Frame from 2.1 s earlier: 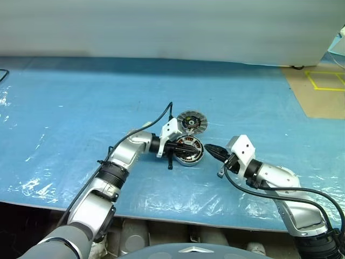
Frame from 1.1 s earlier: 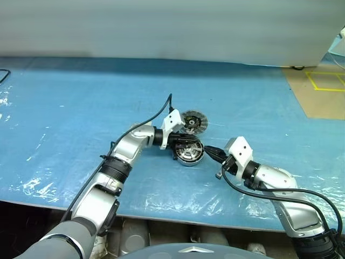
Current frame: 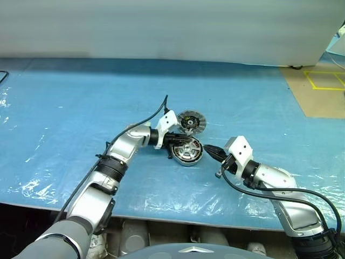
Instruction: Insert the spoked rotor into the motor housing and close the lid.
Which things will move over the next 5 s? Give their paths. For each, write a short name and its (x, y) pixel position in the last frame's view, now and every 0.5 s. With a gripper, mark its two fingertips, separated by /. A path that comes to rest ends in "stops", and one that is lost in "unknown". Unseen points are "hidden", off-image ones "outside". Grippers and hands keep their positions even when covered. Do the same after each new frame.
round silver lid: (191, 122) (193, 125) (193, 125) (193, 125) (194, 127) (194, 151) (194, 151) (194, 151) (192, 150) (190, 147) (190, 147)
left gripper: (192, 139)/(191, 141) (200, 142)/(199, 145) (187, 110)/(186, 112) (182, 103)/(182, 105) (200, 114)/(199, 116) (201, 143)/(199, 145) (192, 137)/(191, 139) (183, 129)/(182, 132) (180, 131)/(179, 133) (176, 126)/(175, 128) (177, 131)/(176, 133)
right gripper: (203, 147)/(204, 145) (202, 147)/(203, 146) (201, 152)/(202, 150) (206, 149)/(207, 148) (209, 153)/(211, 151) (218, 147)/(220, 145) (205, 147)/(210, 141) (188, 148)/(198, 135) (183, 151)/(194, 138) (180, 148)/(190, 135) (179, 149)/(190, 135)

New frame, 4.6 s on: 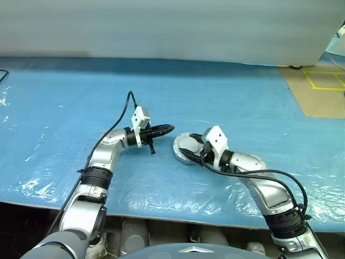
round motor housing: (189, 149) (189, 150) (190, 150) (190, 150) (190, 150) (190, 150) (189, 150) (187, 151) (190, 145) (203, 122) (207, 118)
round silver lid: (189, 146) (190, 147) (190, 147) (191, 147) (191, 147) (191, 147) (189, 148) (188, 149) (190, 143) (204, 119) (207, 115)
left gripper: (175, 126)/(174, 128) (177, 133)/(177, 135) (180, 138)/(179, 140) (181, 141)/(180, 143) (181, 141)/(181, 143) (181, 141)/(180, 143) (181, 139)/(180, 141) (183, 131)/(183, 133) (177, 122)/(177, 124) (176, 112)/(175, 115) (186, 110)/(184, 114)
right gripper: (179, 148)/(190, 135) (179, 149)/(191, 135) (179, 150)/(192, 136) (180, 149)/(195, 134) (189, 145)/(202, 139) (195, 155)/(198, 156) (200, 147)/(203, 153) (200, 150)/(202, 155) (203, 144)/(204, 149) (218, 120)/(217, 128) (221, 117)/(219, 125)

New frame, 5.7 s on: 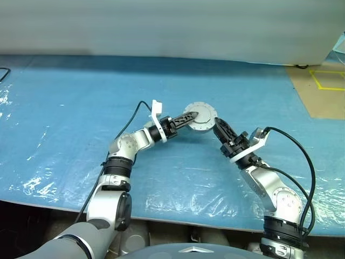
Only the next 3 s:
round motor housing: (201, 118) (198, 119) (197, 120) (168, 114) (120, 103) (108, 110) (111, 109)
round silver lid: (201, 116) (198, 118) (197, 119) (168, 113) (120, 101) (108, 108) (111, 108)
left gripper: (198, 113)/(194, 120) (198, 113)/(195, 119) (195, 114)/(192, 120) (166, 107)/(164, 114) (117, 97)/(118, 104) (105, 101)/(108, 108) (106, 93)/(124, 95)
right gripper: (215, 117)/(213, 126) (212, 118)/(210, 127) (220, 108)/(215, 119) (219, 102)/(214, 114) (209, 104)/(206, 115) (203, 106)/(201, 116) (192, 114)/(201, 116)

